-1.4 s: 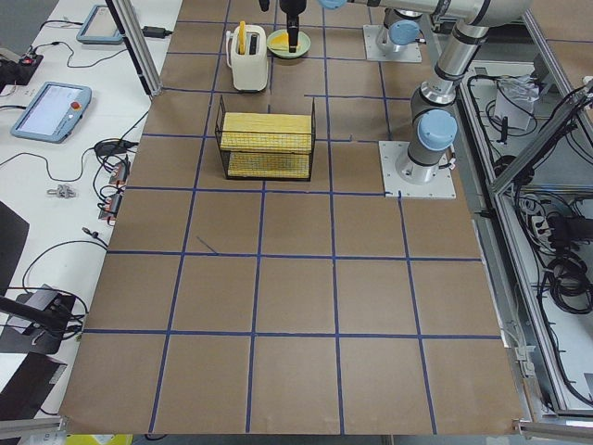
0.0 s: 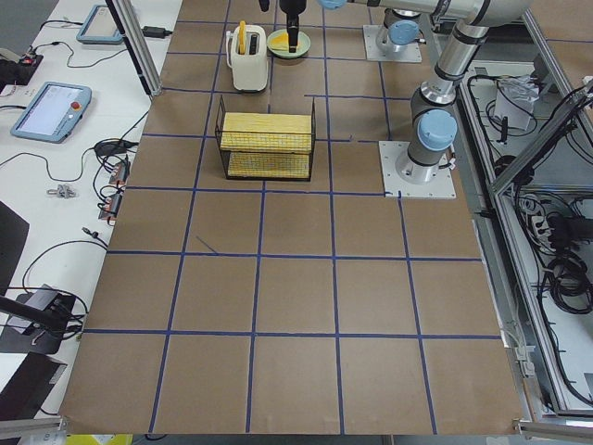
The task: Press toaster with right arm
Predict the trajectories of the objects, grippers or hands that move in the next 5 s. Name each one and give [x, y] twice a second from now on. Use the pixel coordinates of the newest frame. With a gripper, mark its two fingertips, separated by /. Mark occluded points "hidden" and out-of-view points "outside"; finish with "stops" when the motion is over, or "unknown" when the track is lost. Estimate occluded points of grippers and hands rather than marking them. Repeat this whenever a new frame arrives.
left gripper: outside outside [251, 6]/[253, 6] [251, 12]/[253, 12] [250, 21]/[253, 21] [250, 28]/[253, 28] [250, 32]/[253, 32] [249, 36]/[252, 36] [249, 39]/[252, 39] [249, 39]/[252, 39] [248, 32]/[251, 32]

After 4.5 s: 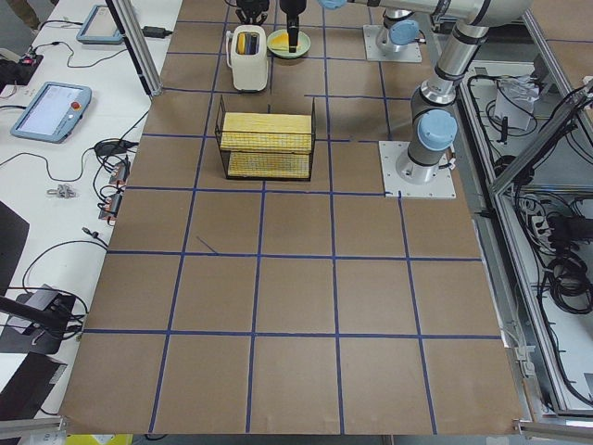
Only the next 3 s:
left gripper: [249, 39]/[252, 39] [248, 32]/[251, 32] [247, 25]/[250, 25] [247, 15]/[250, 15] outside outside outside

